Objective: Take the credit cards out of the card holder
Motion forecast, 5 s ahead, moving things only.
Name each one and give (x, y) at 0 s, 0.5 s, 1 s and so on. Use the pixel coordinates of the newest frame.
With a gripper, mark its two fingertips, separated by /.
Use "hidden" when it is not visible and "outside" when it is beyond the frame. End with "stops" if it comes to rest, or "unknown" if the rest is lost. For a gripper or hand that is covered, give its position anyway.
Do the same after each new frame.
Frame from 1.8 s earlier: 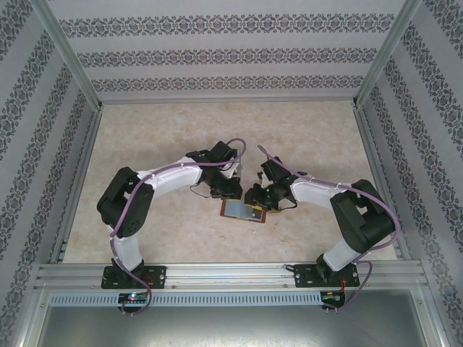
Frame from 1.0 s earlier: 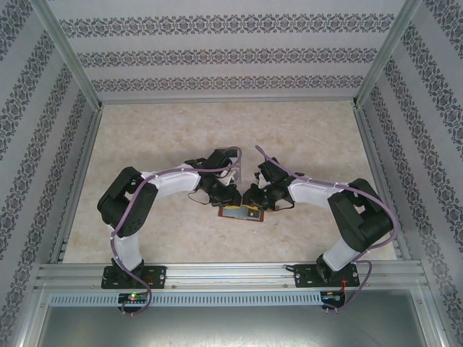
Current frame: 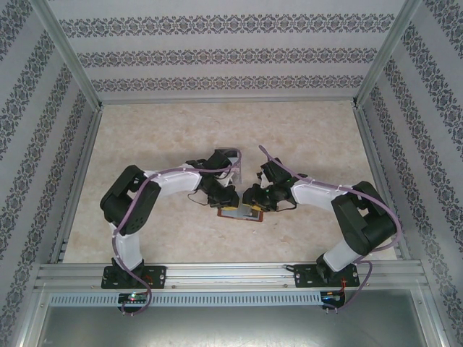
robot's left gripper: (236, 209)/(239, 208) (224, 187)/(227, 187) (219, 190)/(223, 189) (222, 190)/(226, 189) (238, 195)/(241, 194) (246, 201)/(250, 200) (247, 204)/(250, 203) (247, 206)/(250, 205) (245, 206)/(248, 205) (241, 205)/(245, 204) (240, 203)/(244, 202)
robot's right gripper: (242, 203)/(250, 206) (234, 198)/(242, 201) (224, 200)/(233, 204) (225, 194)/(234, 199) (248, 196)/(257, 201) (251, 200)/(259, 204) (251, 200)/(259, 205) (250, 200)/(258, 205) (250, 200)/(258, 205) (250, 200)/(259, 205) (246, 199)/(255, 204)

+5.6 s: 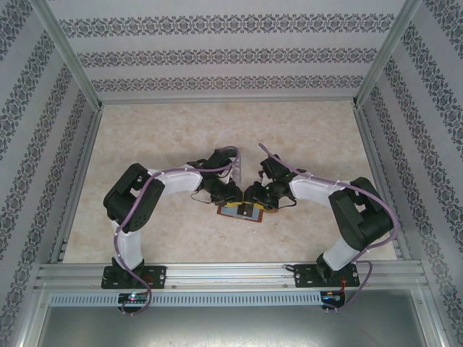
black credit card: (246, 205) (246, 205) (245, 204) (237, 200) (233, 186) (228, 173) (228, 158) (227, 152) stops
robot's left gripper: (239, 205)/(243, 204) (241, 205)/(244, 204) (242, 205)/(243, 204) (235, 200)/(235, 200) (231, 191)/(232, 191) (224, 177)/(224, 177) (228, 154)/(228, 154) (228, 149)/(228, 149) (225, 151)/(225, 151) (224, 146)/(224, 151) (222, 147)/(223, 153)
robot's right gripper: (244, 201)/(253, 205) (244, 201)/(253, 205) (245, 201)/(253, 205) (245, 201)/(253, 205) (248, 200)/(257, 204) (252, 199)/(262, 202) (257, 195)/(266, 199) (259, 193)/(268, 197) (261, 194)/(269, 198) (261, 194)/(270, 198) (255, 195)/(263, 198)

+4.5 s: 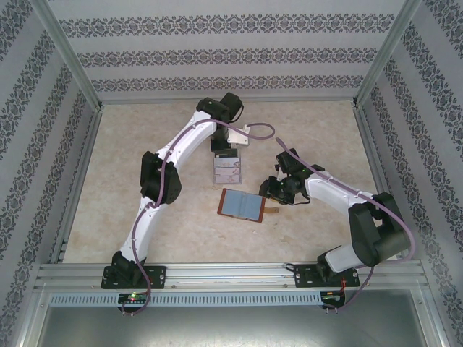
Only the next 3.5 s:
robot's left gripper: (224, 146)/(224, 151) (222, 148)/(223, 153) (213, 158)/(214, 164) (210, 165)/(212, 170) (204, 164)/(211, 176) (165, 160)/(188, 172) (132, 169)/(157, 169) (140, 166)/(164, 166)
robot's right gripper: (261, 194)/(270, 198) (255, 195)/(263, 198) (247, 200)/(255, 204) (241, 199)/(249, 203) (249, 189)/(261, 193) (282, 173)/(306, 175) (300, 166)/(325, 167) (299, 158)/(324, 158)

